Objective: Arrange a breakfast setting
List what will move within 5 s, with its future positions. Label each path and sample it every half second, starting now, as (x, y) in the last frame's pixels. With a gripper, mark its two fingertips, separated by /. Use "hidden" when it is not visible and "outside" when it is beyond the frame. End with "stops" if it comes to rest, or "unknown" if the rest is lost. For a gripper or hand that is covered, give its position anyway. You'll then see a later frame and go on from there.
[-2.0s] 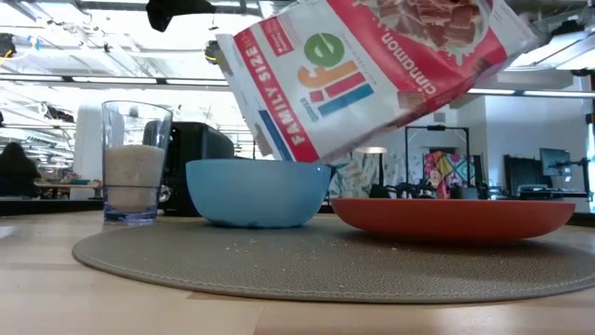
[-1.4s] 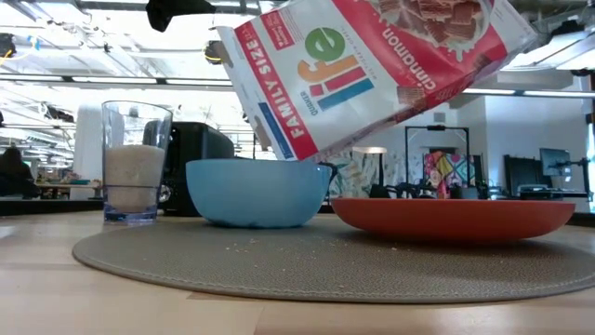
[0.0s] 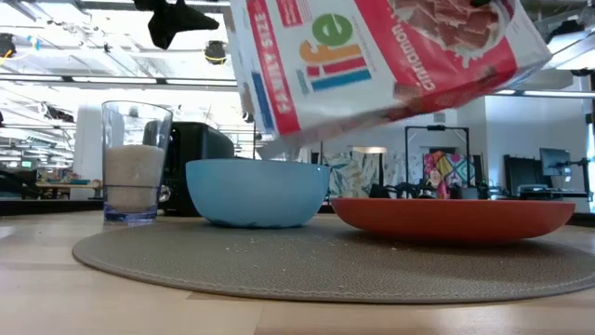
Life cinnamon cereal box: (383, 45) (389, 38) (390, 20) (393, 1) (403, 0) (402, 0) (401, 0) (401, 0) (400, 0) (396, 0) (392, 0)
robot's left gripper: (221, 25)/(221, 1) (225, 20)/outside (230, 19)/outside (242, 30)/(243, 8) (282, 9)/outside outside outside outside outside outside outside
robot's right gripper: (476, 7)/(462, 26) (486, 15)/(471, 35) (492, 5)/(477, 28) outside/(469, 12) outside outside/(442, 2) outside outside/(433, 5) outside/(433, 4) outside outside

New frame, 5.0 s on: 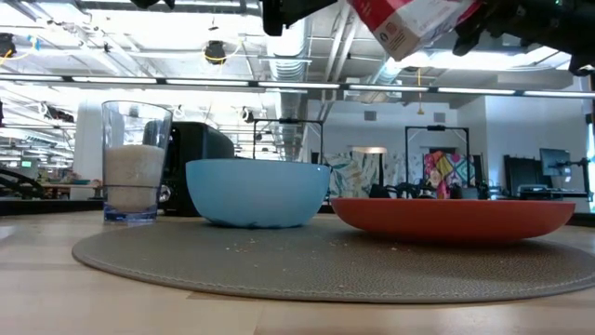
Life cinnamon cereal box: (392, 0) (385, 0) (380, 0) (376, 0) (374, 0) (374, 0) (375, 0) (376, 0) (382, 32) (421, 100) (443, 113)
robot's left gripper: outside outside outside outside outside outside outside outside (348, 34)/(350, 32) (402, 108)/(405, 107) (430, 134)/(434, 133)
robot's right gripper: outside outside outside/(420, 2) outside outside outside outside outside outside outside outside

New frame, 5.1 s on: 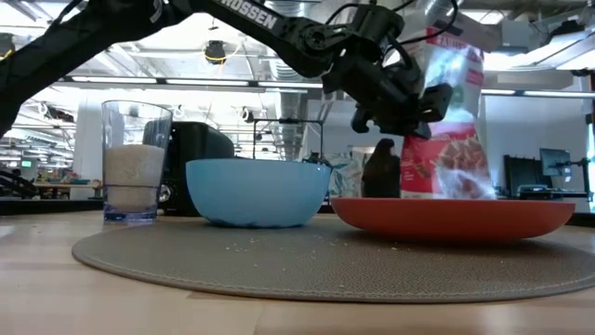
robot's left gripper: (425, 135)/(429, 135) (425, 135)/(431, 135) (419, 137)/(444, 135) (405, 139)/(433, 139) (391, 110)/(419, 108) (376, 59)/(401, 51) (296, 16)/(318, 13) (224, 20)/(242, 25) (194, 73)/(216, 69) (201, 115)/(214, 115) (204, 129)/(212, 130)
robot's right gripper: outside outside outside outside outside outside outside outside/(460, 3) (467, 27)/(431, 52) (459, 46)/(427, 65) (463, 45)/(429, 65)

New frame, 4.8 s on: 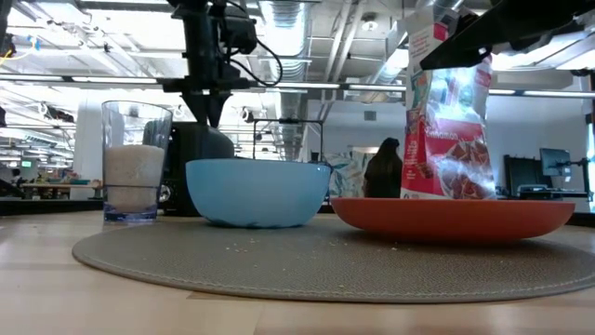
slice of bread: hidden hidden hidden hidden hidden hidden hidden (205, 130) (217, 96) (260, 58) (321, 69)
robot's left gripper: (206, 129)/(214, 130) (205, 133)/(213, 134) (205, 134)/(213, 135) (204, 143)/(211, 144) (206, 142)/(214, 143) (205, 143)/(213, 144) (206, 144)/(207, 144) (206, 125)/(207, 125) (215, 82)/(215, 82) (257, 30)/(257, 30) (318, 47)/(318, 46)
robot's right gripper: (462, 44)/(428, 64) (467, 42)/(431, 63) (470, 40)/(432, 62) (472, 39)/(434, 61) (471, 40)/(433, 61) (471, 40)/(433, 61) (471, 39)/(433, 61) (470, 36)/(432, 59) (468, 29)/(431, 55) outside/(440, 29) outside/(468, 28)

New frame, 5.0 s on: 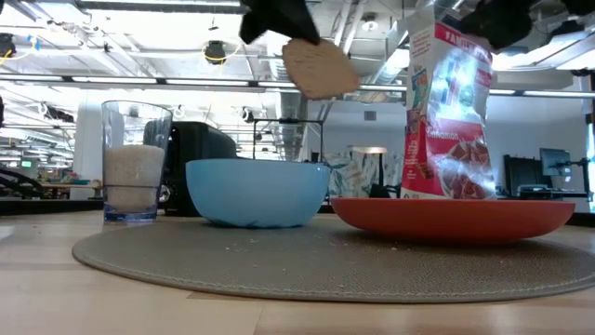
slice of bread: (321, 69) (412, 131) (441, 194) hidden hidden hidden hidden hidden hidden hidden hidden
robot's left gripper: (318, 47)/(318, 46) (404, 96)/(404, 96) (429, 173)/(429, 173) (417, 191)/(421, 189) (418, 171)/(434, 165) (374, 92)/(388, 78) (272, 26)/outside outside (218, 2)/outside (122, 9)/outside outside
robot's right gripper: outside/(468, 28) outside/(499, 3) outside/(493, 10) outside/(483, 17) outside/(483, 17) outside/(471, 22) outside outside outside stops

